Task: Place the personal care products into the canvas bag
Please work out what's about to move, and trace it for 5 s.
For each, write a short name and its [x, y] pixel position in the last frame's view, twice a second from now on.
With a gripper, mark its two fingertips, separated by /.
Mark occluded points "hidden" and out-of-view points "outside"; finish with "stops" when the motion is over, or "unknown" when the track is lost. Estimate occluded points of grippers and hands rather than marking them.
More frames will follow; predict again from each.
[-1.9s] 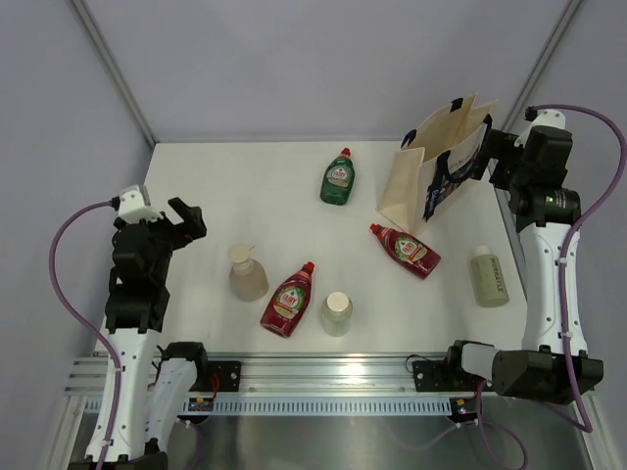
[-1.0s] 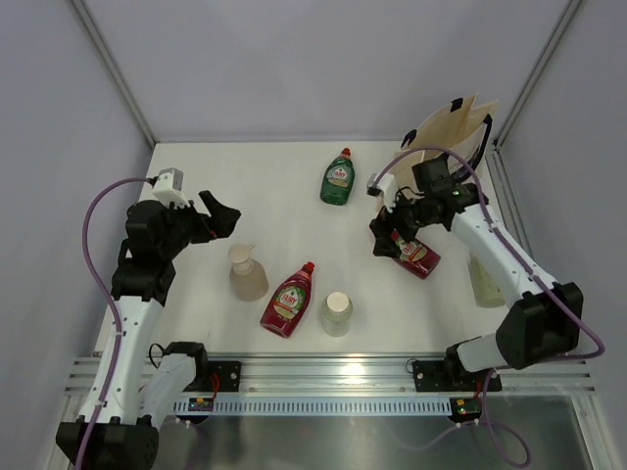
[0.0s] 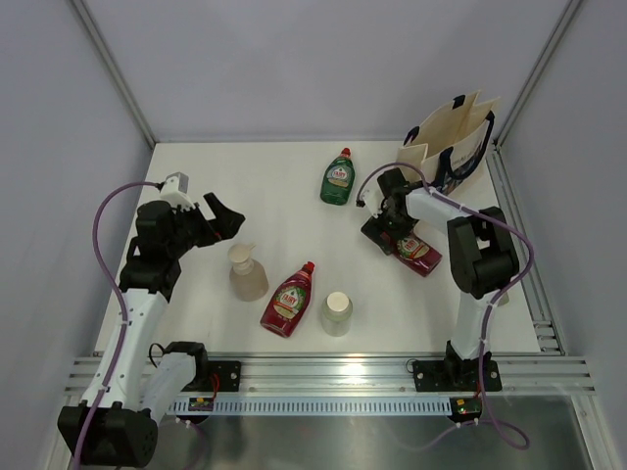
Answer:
red Fairy soap bottle: [411, 252] [412, 252] [411, 259] [397, 250] [388, 244] [392, 249] [397, 262] [401, 263] [391, 260] [372, 248] [358, 240]
robot's left gripper: [215, 223]/[243, 216] [216, 224]/[243, 216] [216, 224]/[244, 216] [219, 220]/[245, 212] [282, 185]/[311, 192] [349, 224]/[372, 240] [384, 243]/[400, 256] [395, 251]/[404, 255] [387, 251]/[395, 256] [367, 241]/[374, 247] [357, 227]/[363, 233]
robot's right gripper: [387, 253]/[405, 232] [383, 248]/[395, 232] [379, 249]/[391, 235] [377, 227]/[389, 218] [373, 217]/[384, 211] [374, 219]/[384, 215] [377, 228]/[386, 225] [383, 229]/[391, 227] [374, 225]/[394, 217] [389, 213]/[405, 192] [387, 250]/[392, 228]

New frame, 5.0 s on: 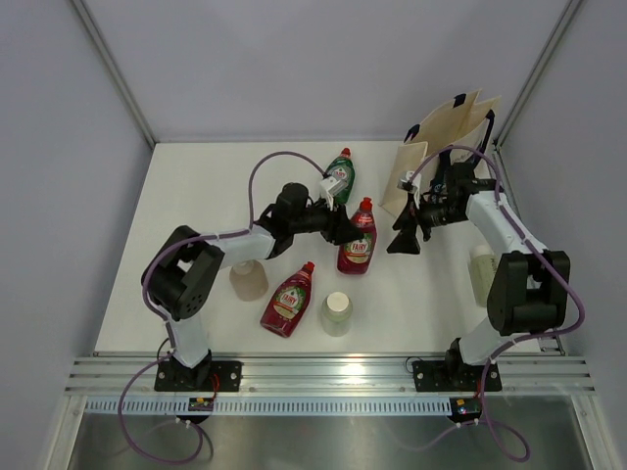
red Fairy soap bottle: [358, 240] [359, 226] [361, 214] [369, 213] [400, 175] [453, 103] [458, 112] [453, 142] [445, 157] stops
robot's left gripper: [357, 227]/[363, 233] [358, 213]/[364, 218] [360, 197]/[364, 200] [348, 178]/[360, 189] [305, 158]/[328, 179] [280, 186]/[306, 208] [282, 189]/[308, 208] [304, 186]/[330, 193] [318, 180]/[346, 183] [322, 181]/[350, 182] [327, 191]/[355, 188]
robot's right gripper: [387, 250]/[392, 228] [365, 237]/[367, 219] [354, 223]/[352, 216] [361, 228]/[360, 219] [389, 191]/[393, 180] [448, 102]/[459, 92] [447, 117]/[458, 108] [449, 148]/[463, 142] [441, 134]/[470, 126] [454, 138]/[483, 120] [411, 179]/[429, 157]

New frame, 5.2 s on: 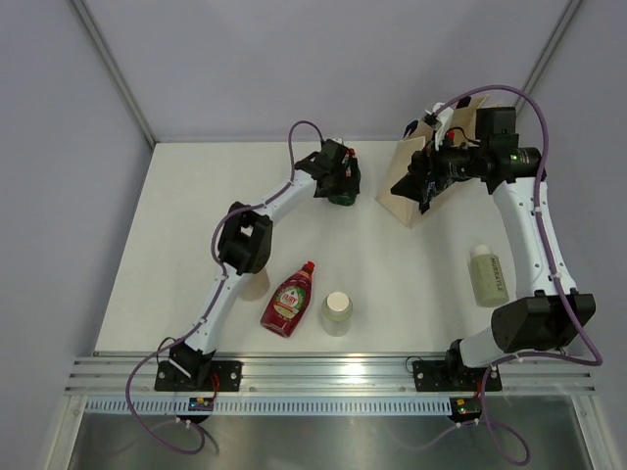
green Fairy soap bottle: [345, 180] [356, 191] [350, 214] [339, 223] [332, 217] [330, 205] [325, 189] [320, 161] [380, 115] [475, 93] [461, 121]
robot's left gripper: [330, 196]/[356, 193] [348, 197]/[355, 197] [335, 223]/[342, 223] [322, 236]/[328, 232] [317, 230]/[321, 224] [321, 217]/[322, 211] [312, 217]/[318, 199] [281, 197]/[301, 192] [236, 194]/[266, 195] [216, 211]/[249, 209] [202, 214]/[236, 209]
robot's right gripper: [392, 189]/[409, 168] [385, 198]/[402, 182] [365, 217]/[383, 205] [342, 220]/[368, 219] [328, 208]/[354, 214] [316, 203]/[331, 212] [311, 196]/[320, 202] [303, 168]/[311, 168] [370, 118]/[380, 112] [465, 93]/[479, 97] [448, 121]/[458, 130]

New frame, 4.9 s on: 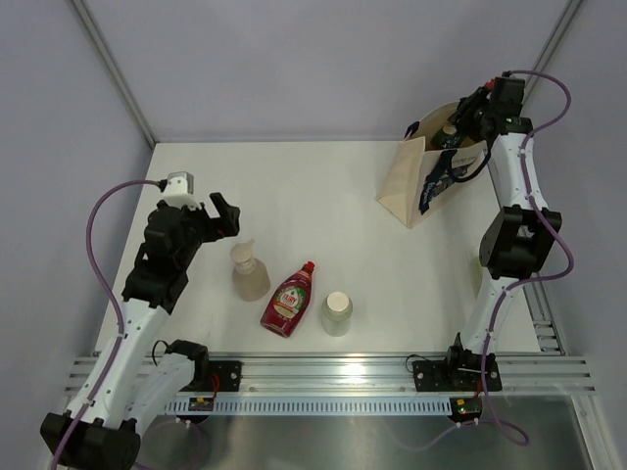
green Fairy soap bottle: [463, 118] [453, 127] hidden hidden hidden hidden hidden hidden hidden hidden hidden
beige pump bottle: [250, 274] [250, 274] [250, 274] [250, 274] [250, 274] [258, 271] [259, 266] [270, 259] [292, 237] [303, 217] [305, 211]
robot's left gripper: [202, 213]/[237, 208] [196, 218]/[230, 210] [195, 233]/[228, 224] [211, 241]/[243, 245] [225, 254]/[255, 260] [240, 265]/[271, 270] [252, 255]/[272, 258] [251, 248]/[269, 246] [277, 227]/[288, 222] [292, 206]/[298, 201] [294, 199]/[298, 193]
robot's right gripper: [450, 119]/[460, 128] [423, 129]/[440, 146] [433, 113]/[454, 126] [417, 157]/[430, 125] [385, 214]/[385, 181] [384, 215]/[385, 182] [384, 215]/[385, 183] [361, 239]/[359, 212] [308, 236]/[318, 218] [306, 234]/[314, 214] [301, 233]/[307, 216]

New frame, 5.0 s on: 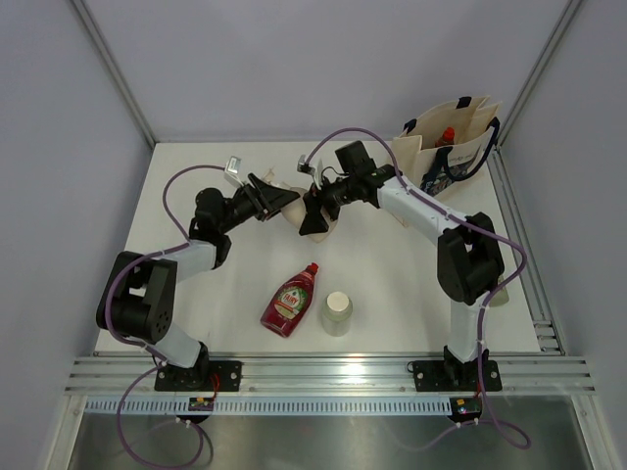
beige pump bottle: [306, 211] [305, 203] [346, 150] [403, 104] [463, 108] [452, 129] [446, 141] hidden hidden [443, 153] [443, 153]
robot's left gripper: [294, 199]/[298, 193] [292, 191]/[302, 184] [274, 181]/[294, 184] [256, 214]/[281, 221] [254, 227]/[279, 233] [252, 234]/[277, 240] [252, 240]/[278, 246] [260, 248]/[285, 254] [272, 264]/[299, 273] [284, 273]/[311, 288] [285, 301]/[308, 311]
robot's right gripper: [300, 232]/[307, 216] [299, 226]/[305, 213] [324, 190]/[332, 182] [401, 106]/[421, 106] [438, 115]/[461, 129] [427, 127]/[445, 144] [418, 137]/[435, 154] [412, 134]/[434, 150] [418, 138]/[442, 120] [404, 201]/[415, 180] [402, 207]/[412, 185]

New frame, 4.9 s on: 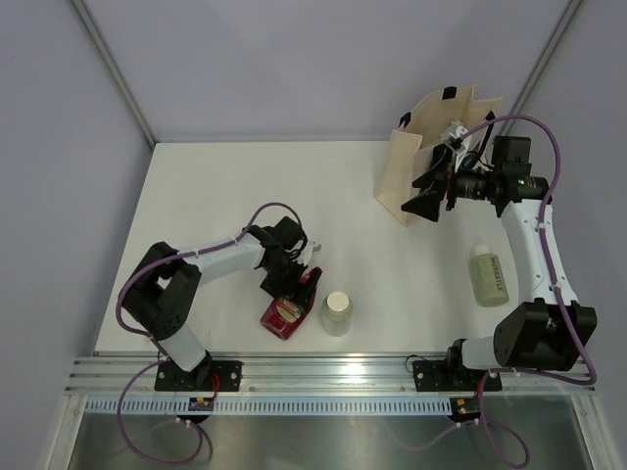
red Fairy soap bottle: [291, 305] [301, 304] [292, 260] [301, 233] [309, 210] [314, 195] [329, 187] [395, 144] [462, 101] hidden hidden
robot's left gripper: [283, 301]/[307, 312] [301, 301]/[307, 303] [291, 260]/[298, 258] [309, 222]/[313, 220] [315, 200]/[316, 197] [313, 197]/[314, 192] [293, 186]/[296, 175] [259, 190]/[280, 188] [244, 208]/[269, 206] [241, 211]/[267, 209] [240, 213]/[266, 214]
robot's right gripper: [402, 206]/[412, 184] [399, 211]/[408, 189] [360, 238]/[364, 216] [317, 224]/[334, 223] [307, 212]/[318, 213] [306, 210]/[310, 212] [308, 212]/[312, 213] [366, 138]/[373, 136] [447, 103]/[459, 112] [430, 121]/[451, 141] [425, 106]/[451, 109]

